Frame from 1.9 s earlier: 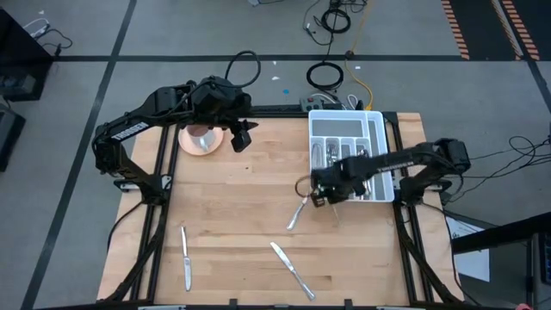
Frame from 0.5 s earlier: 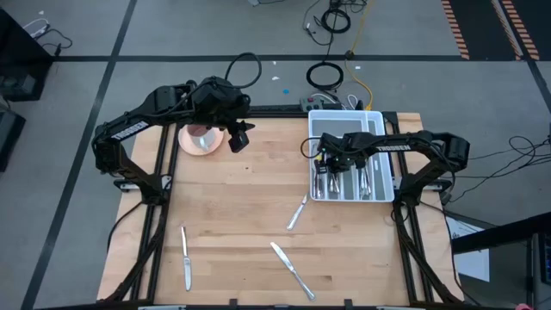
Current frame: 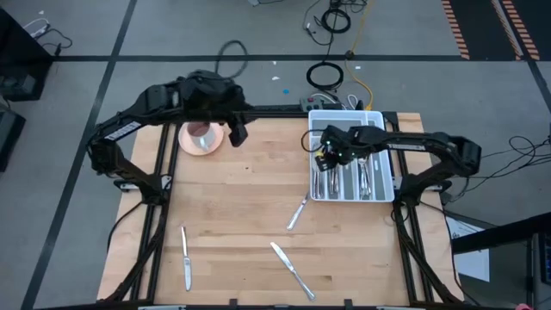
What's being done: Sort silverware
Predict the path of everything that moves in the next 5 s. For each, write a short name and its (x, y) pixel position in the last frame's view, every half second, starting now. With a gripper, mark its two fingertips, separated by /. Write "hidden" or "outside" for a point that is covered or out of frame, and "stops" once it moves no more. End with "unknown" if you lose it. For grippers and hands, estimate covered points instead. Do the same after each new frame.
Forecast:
silver table knife: (293, 270) (293, 270) (293, 270) (293, 270) (293, 270) (293, 270) (297, 269) (308, 264) (317, 250) stops
robot's left gripper: (253, 109)/(257, 118) (224, 101)/(229, 110) (222, 129)/(224, 136) (222, 134)/(223, 142) stops
robot's right gripper: (325, 164)/(332, 161) (314, 186)/(319, 181) (296, 241)/(297, 231) (287, 269)/(291, 260) (290, 278)/(296, 270) (291, 281)/(298, 275) (305, 277)/(306, 276) (314, 266)/(314, 266) (319, 248)/(319, 248) (318, 253)/(326, 245) (316, 253)/(324, 244)

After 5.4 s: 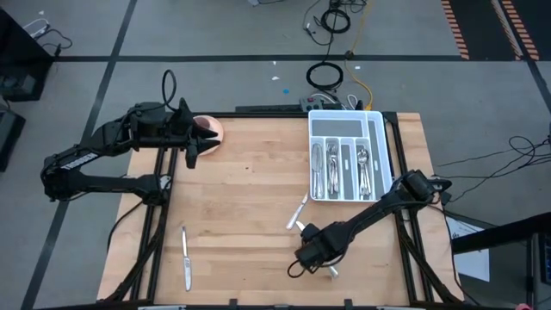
silver table knife: (317, 250) (318, 251) (314, 248) (316, 193) (316, 159) (318, 165) (319, 169) stops
robot's left gripper: (218, 134)/(220, 142) (218, 134)/(220, 142) (218, 134)/(220, 142) (218, 133)/(220, 141) (218, 133)/(220, 141) (217, 135)/(219, 142) (216, 136)/(219, 143) (214, 140)/(216, 148) (200, 173)/(202, 180) (200, 200)/(207, 203) (190, 228)/(199, 228)
robot's right gripper: (320, 258)/(327, 251) (323, 257)/(323, 256) (318, 253)/(318, 253) (322, 202)/(322, 202) (318, 159)/(318, 159) (315, 172)/(315, 172) (317, 176)/(317, 176) (318, 176)/(324, 174) (312, 162)/(319, 158) (322, 150)/(327, 144) (326, 153)/(331, 145)

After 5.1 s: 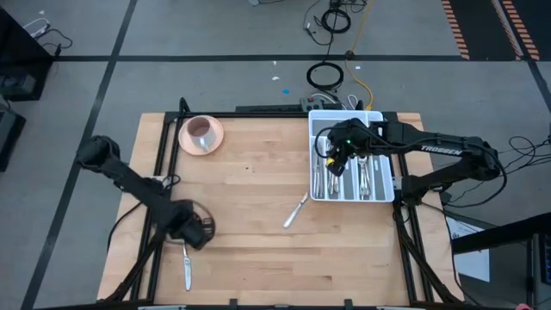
silver table knife: (186, 258) (186, 258) (186, 258) (186, 258) (187, 258) (189, 257) (221, 226) (240, 178) stops
robot's left gripper: (187, 233)/(196, 233) (198, 234)/(206, 235) (191, 240)/(188, 249) (185, 251)/(178, 257) (188, 253)/(181, 258) (190, 253)/(188, 254) (220, 231)/(220, 231) (259, 188)/(259, 188) (211, 158)/(211, 158) (195, 160)/(195, 160) (191, 162)/(191, 162)
robot's right gripper: (326, 153)/(331, 145) (326, 153)/(331, 146) (325, 152)/(330, 145) (325, 151)/(330, 145) (325, 151)/(330, 145) (325, 152)/(330, 146) (325, 152)/(330, 145) (319, 152)/(323, 144) (270, 163)/(274, 156) (244, 179)/(248, 173) (238, 183)/(244, 176)

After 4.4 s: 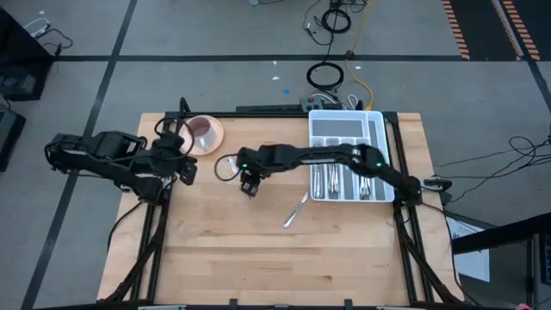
silver table knife: (239, 177) (239, 177) (239, 177) (241, 178) (246, 179) (256, 179) (263, 179) (263, 179) (263, 179) (265, 177) (281, 156)
robot's left gripper: (197, 160)/(197, 160) (192, 162)/(192, 162) (187, 160)/(187, 160) (186, 160)/(186, 160) (185, 160)/(185, 160) (185, 157)/(185, 157) stops
robot's right gripper: (248, 178)/(252, 171) (240, 182)/(245, 176) (237, 183)/(244, 176) (249, 193)/(255, 187) (267, 196)/(267, 196) (279, 189)/(279, 189) (271, 182)/(273, 179) (272, 188)/(275, 178) (277, 187)/(277, 187) (276, 182)/(276, 182) (287, 166)/(287, 166)

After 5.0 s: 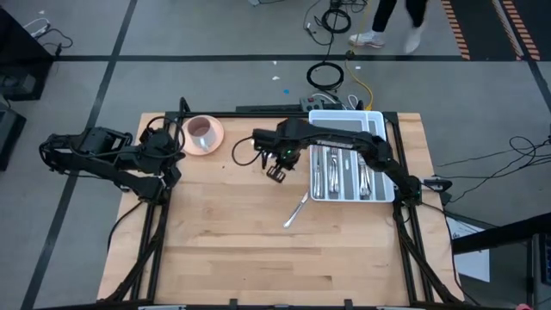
silver table knife: (281, 156) (304, 149) (311, 159) (319, 169) stops
silver table knife: (296, 210) (296, 210) (296, 210) (296, 210) (296, 210) (296, 210) (296, 210) (296, 210) (297, 208) (277, 197) (283, 182)
robot's right gripper: (287, 166)/(287, 166) (311, 158)/(311, 158) (313, 173)/(313, 173) (323, 179)/(323, 179) (316, 179)/(324, 178) (301, 193)/(299, 184) (304, 210)/(299, 203) (298, 213)/(293, 206) (301, 211)/(300, 210) (274, 202)/(274, 202) (270, 184)/(270, 184)

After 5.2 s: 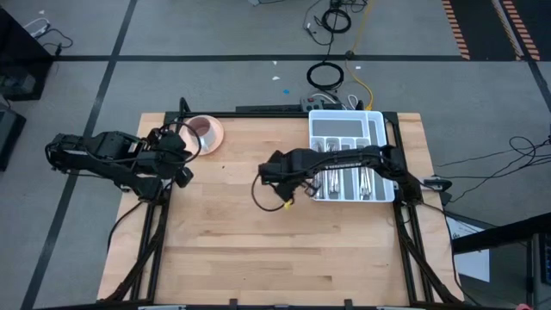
silver table knife: (292, 176) (326, 163) (336, 161) (328, 166) (321, 169) stops
robot's left gripper: (191, 153)/(191, 154) (191, 153)/(191, 154) (192, 151)/(192, 151) (193, 146)/(194, 146) (194, 146)/(194, 146) (194, 145)/(195, 146) (212, 134)/(212, 134) (181, 119)/(181, 119) (176, 139)/(176, 140) (190, 155)/(190, 156) (207, 168)/(207, 169)
robot's right gripper: (290, 176)/(290, 176) (320, 169)/(320, 169) (333, 171)/(333, 171) (324, 173)/(324, 173) (321, 177)/(320, 177) (327, 176)/(321, 173) (329, 155)/(330, 146) (408, 165)/(405, 155) (408, 189)/(402, 178) (384, 193)/(378, 184) (366, 199)/(361, 190)

